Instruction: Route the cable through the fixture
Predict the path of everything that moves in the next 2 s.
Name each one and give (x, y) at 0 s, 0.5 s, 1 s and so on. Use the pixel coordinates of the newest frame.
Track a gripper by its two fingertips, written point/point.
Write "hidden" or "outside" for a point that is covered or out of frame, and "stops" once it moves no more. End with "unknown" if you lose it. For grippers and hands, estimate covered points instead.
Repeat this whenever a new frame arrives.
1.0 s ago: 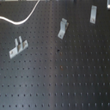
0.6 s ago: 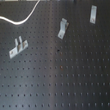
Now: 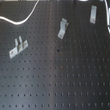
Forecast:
white cable: (37, 3) (74, 1) (74, 1) (72, 2) (71, 2)
robot gripper: outside (95, 4)/(96, 1) (89, 6)/(90, 4) (86, 7)/(86, 5) (81, 8)/(82, 6)

